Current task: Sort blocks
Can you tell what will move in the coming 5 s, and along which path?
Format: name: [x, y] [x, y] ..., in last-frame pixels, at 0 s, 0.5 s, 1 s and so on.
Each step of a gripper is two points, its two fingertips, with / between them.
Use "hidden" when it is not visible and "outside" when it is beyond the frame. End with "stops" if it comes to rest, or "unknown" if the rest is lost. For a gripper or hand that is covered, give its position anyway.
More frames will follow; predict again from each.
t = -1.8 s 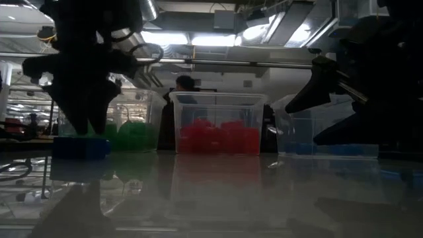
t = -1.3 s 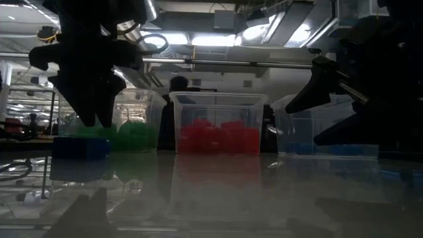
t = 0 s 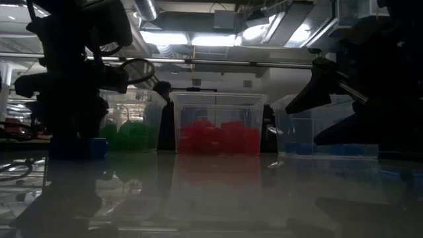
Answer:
blue block: [79, 149] [79, 149] [93, 141] [144, 99] [160, 77] [169, 65] [171, 63] [171, 61] [184, 57] [250, 49] [303, 72]
robot's left gripper: [95, 150]/[75, 154] [90, 158]/[75, 164] [104, 152]/[98, 152] [154, 115]/[152, 106] [176, 93]/[175, 69] [176, 89]/[176, 62] [180, 85]/[179, 57] [182, 84]/[179, 57] [181, 70]/[177, 37] [145, 76]/[144, 55] [143, 76]/[142, 57]
robot's right gripper: [311, 135]/[285, 107] [312, 138]/[286, 108] [312, 138]/[286, 108] [318, 136]/[287, 110] [253, 76]/[236, 42] [193, 68]/[178, 28] [169, 74]/[156, 38] [165, 62]/[160, 47] [175, 57]/[171, 43] [252, 43]/[248, 34] [301, 72]/[300, 67]

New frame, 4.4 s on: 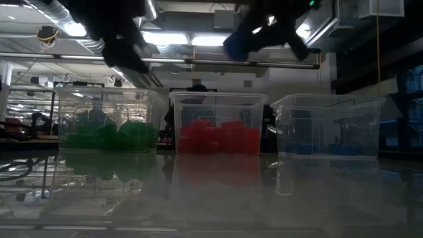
blue block: [238, 46] [301, 61] [313, 112] [320, 142] stops
blue block: hidden hidden hidden hidden hidden hidden hidden hidden [20, 147] [22, 147] [32, 144]
robot's left gripper: [150, 71]/[149, 49] [143, 77]/[143, 57] [140, 79]/[139, 59] [79, 110]/[86, 103] outside/[12, 124] outside outside [23, 106]/[37, 108] [10, 129]/[41, 130] [3, 156]/[35, 157] [27, 155]/[37, 156]
robot's right gripper: [235, 48]/[230, 38] [298, 63]/[297, 56] [303, 89]/[302, 81] [304, 68]/[300, 64] [293, 69]/[285, 62] [293, 71]/[284, 64] [293, 70]/[284, 64] [293, 70]/[284, 64] [294, 72]/[285, 65] [294, 72]/[285, 65] [292, 76]/[284, 70]

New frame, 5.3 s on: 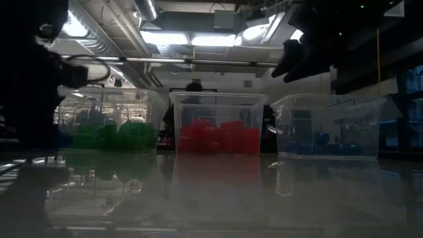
blue block: [44, 139] [138, 63] [164, 19] [168, 13] [169, 12] [185, 16] [247, 31] [307, 58] [314, 106] [320, 144] [320, 144]
robot's left gripper: [43, 150]/[49, 150] [142, 77]/[142, 70] [180, 33]/[180, 26] [189, 23]/[190, 16] [190, 21]/[190, 15] [190, 20]/[191, 8] [157, 51]/[156, 41] [141, 72]/[142, 65] [133, 80]/[132, 70] [55, 112]/[50, 107] outside
robot's right gripper: [284, 78]/[272, 74] [246, 48]/[234, 44] [207, 3]/[201, 12] outside outside outside [241, 15]/[240, 12] [300, 55]/[300, 48] [302, 72]/[301, 63] [284, 55]/[272, 46] [278, 74]/[264, 58]

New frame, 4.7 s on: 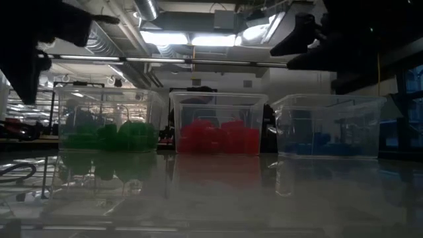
robot's left gripper: [36, 105]/[31, 92] outside outside outside outside outside outside [180, 27]/[180, 15] outside outside outside
robot's right gripper: [284, 61]/[270, 49] [274, 73]/[261, 56] [273, 70]/[260, 52] [272, 70]/[260, 52] [271, 68]/[260, 50] [272, 68]/[260, 50] [274, 64]/[261, 49] [263, 28]/[254, 25] [239, 3]/[235, 12] outside outside

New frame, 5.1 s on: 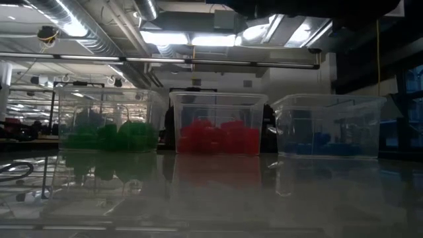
blue block: hidden [230, 2] [271, 50] [305, 94] [308, 121] [311, 137] stops
robot's left gripper: outside outside [183, 29]/[185, 10] [184, 29]/[186, 11] [183, 27]/[185, 9] [158, 22]/outside [100, 35]/[79, 0] outside outside outside outside
robot's right gripper: outside outside [291, 62]/[292, 56] [306, 97]/[306, 92] [317, 106]/[316, 96] [305, 76]/[300, 69] [293, 67]/[273, 57] [275, 108]/[257, 90] [263, 87]/[247, 77] [265, 80]/[249, 72] [267, 80]/[250, 72]

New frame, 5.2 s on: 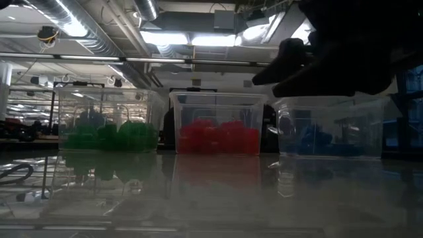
blue block: hidden hidden hidden hidden [111, 4] [122, 2] hidden [243, 19] [280, 50] [300, 95] [311, 131]
robot's left gripper: outside outside outside outside outside outside outside outside outside [116, 42]/[111, 40] [176, 54]/[170, 50]
robot's right gripper: [269, 86]/[251, 77] [272, 94]/[254, 82] [272, 93]/[253, 82] [269, 59]/[246, 60] outside/[191, 1] outside outside outside [277, 50]/[277, 45] [298, 90]/[299, 81] [277, 68]/[272, 64]

